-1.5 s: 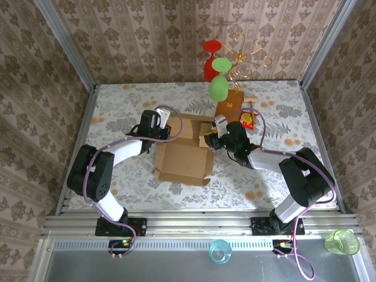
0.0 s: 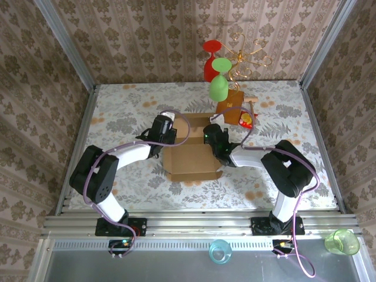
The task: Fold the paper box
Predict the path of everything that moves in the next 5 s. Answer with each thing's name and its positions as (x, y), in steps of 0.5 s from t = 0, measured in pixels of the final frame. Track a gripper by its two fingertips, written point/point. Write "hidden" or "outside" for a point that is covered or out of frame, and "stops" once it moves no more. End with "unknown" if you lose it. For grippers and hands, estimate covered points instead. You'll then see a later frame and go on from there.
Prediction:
robot's left gripper: (169, 130)/(170, 130) (170, 132)/(171, 133) (171, 131)/(172, 131) (172, 133)/(173, 133) (171, 134)/(172, 134) (171, 133)/(171, 133) (170, 133)/(171, 133) (171, 132)/(171, 132) (166, 131)/(175, 133) (161, 129)/(175, 130) (166, 128)/(178, 130)
robot's right gripper: (214, 127)/(214, 127) (216, 130)/(216, 130) (217, 128)/(217, 128) (218, 131)/(218, 131) (215, 131)/(218, 131) (214, 128)/(222, 129) (214, 129)/(220, 130) (217, 131)/(217, 131) (219, 133)/(219, 133) stops

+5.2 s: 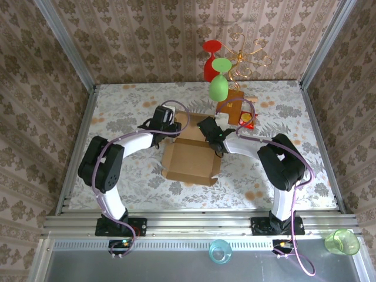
brown cardboard box: (193, 147) (191, 146) (188, 144) (186, 142) (186, 143) (186, 142) (186, 139) (186, 136) (185, 150) stops
robot's left gripper: (167, 125)/(177, 127) (174, 125)/(175, 125) (164, 120)/(177, 121) (149, 157)/(161, 152) (154, 165)/(163, 159) (159, 155)/(159, 155) (156, 138)/(156, 138) (164, 124)/(164, 124) (172, 126)/(172, 127) (174, 128)/(174, 128) (175, 123)/(178, 130)
robot's right gripper: (219, 131)/(219, 131) (218, 131)/(218, 131) (219, 133)/(219, 133) (221, 142)/(221, 142) (218, 149)/(218, 150) (212, 149)/(217, 155) (205, 137)/(220, 149) (206, 133)/(221, 128) (203, 135)/(214, 123) (198, 128)/(206, 117) (199, 127)/(201, 124)

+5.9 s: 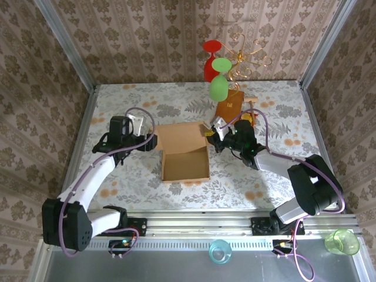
brown cardboard box: (183, 152) (183, 151) (181, 146) (180, 141) (179, 137) (182, 141) (181, 140) (183, 144) (185, 147) (189, 151) (192, 154)
robot's left gripper: (139, 136)/(155, 138) (151, 134)/(157, 134) (158, 132)/(159, 132) (154, 125)/(154, 125) (154, 127)/(154, 127) (157, 133)/(157, 133) (157, 130)/(157, 130) (156, 133)/(156, 133) (160, 139)/(160, 139) (167, 142)/(167, 142) (169, 142)/(169, 142)
robot's right gripper: (205, 134)/(205, 133) (205, 133)/(205, 133) (204, 130)/(204, 130) (197, 119)/(197, 119) (196, 121)/(196, 121) (199, 124)/(199, 124) (199, 125)/(199, 125) (198, 124)/(198, 124) (198, 131)/(202, 130) (200, 139)/(211, 138) (202, 146)/(214, 147)

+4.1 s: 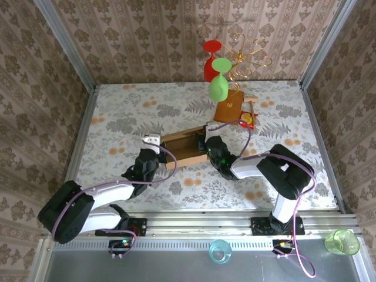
brown cardboard box: (185, 148) (190, 152) (192, 155) (193, 153) (193, 151) (193, 151) (192, 150) (192, 148) stops
robot's left gripper: (161, 140)/(162, 140) (168, 142)/(168, 142) (170, 142)/(170, 142) (170, 141)/(170, 141) (170, 140)/(170, 140) (171, 141)/(171, 141) (172, 142)/(172, 142) (172, 142)/(172, 142) (166, 146)/(179, 147) (147, 148)/(156, 146) (153, 156)/(162, 153)
robot's right gripper: (198, 132)/(204, 131) (201, 140)/(212, 140) (202, 149)/(214, 150) (203, 156)/(215, 156) (211, 152)/(220, 155) (201, 143)/(207, 152) (198, 134)/(200, 142) (196, 134)/(197, 136) (199, 137)/(199, 138) (200, 138)/(200, 138) (200, 145)/(200, 145)

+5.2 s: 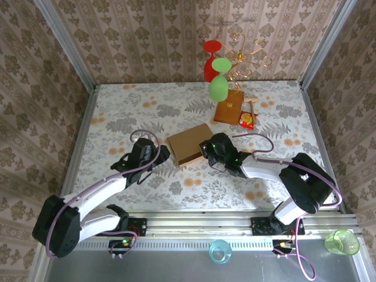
robot's left gripper: (157, 155)/(166, 150) (170, 152)/(176, 148) (175, 149)/(178, 148) (176, 149)/(178, 148) (175, 149)/(177, 148) (173, 148)/(176, 147) (170, 150)/(176, 147) (175, 148)/(178, 147) (176, 147)/(176, 147) (174, 146)/(174, 146) (173, 146)/(173, 146)
robot's right gripper: (201, 145)/(201, 146) (201, 147)/(202, 147) (203, 149)/(204, 152) (218, 140)/(226, 149) (224, 135)/(234, 140) (215, 136)/(221, 139) (216, 141)/(223, 144) (216, 143)/(226, 147) (215, 141)/(225, 146) (210, 141)/(218, 146) (206, 139)/(211, 144)

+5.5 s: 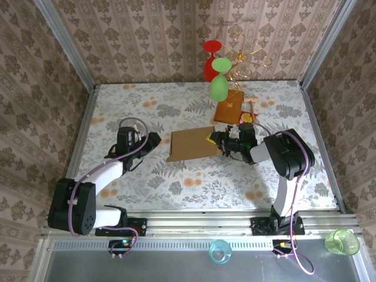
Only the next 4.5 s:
brown cardboard box: (194, 144) (194, 145) (195, 146) (195, 148) (195, 150) (191, 152) (182, 153) (175, 151) (172, 147) (169, 144)
robot's left gripper: (153, 143)/(160, 138) (158, 151)/(161, 141) (171, 151)/(171, 140) (178, 152)/(178, 142) (178, 151)/(178, 144) (172, 154)/(172, 146) (163, 157)/(163, 149) (160, 158)/(160, 150) (161, 156)/(160, 148) (154, 157)/(154, 150)
robot's right gripper: (207, 139)/(208, 144) (208, 140)/(209, 147) (209, 141)/(209, 148) (209, 141)/(210, 149) (212, 138)/(214, 151) (225, 135)/(233, 131) (197, 163)/(202, 146) (203, 146)/(208, 134) (200, 135)/(206, 127) (198, 133)/(204, 127)

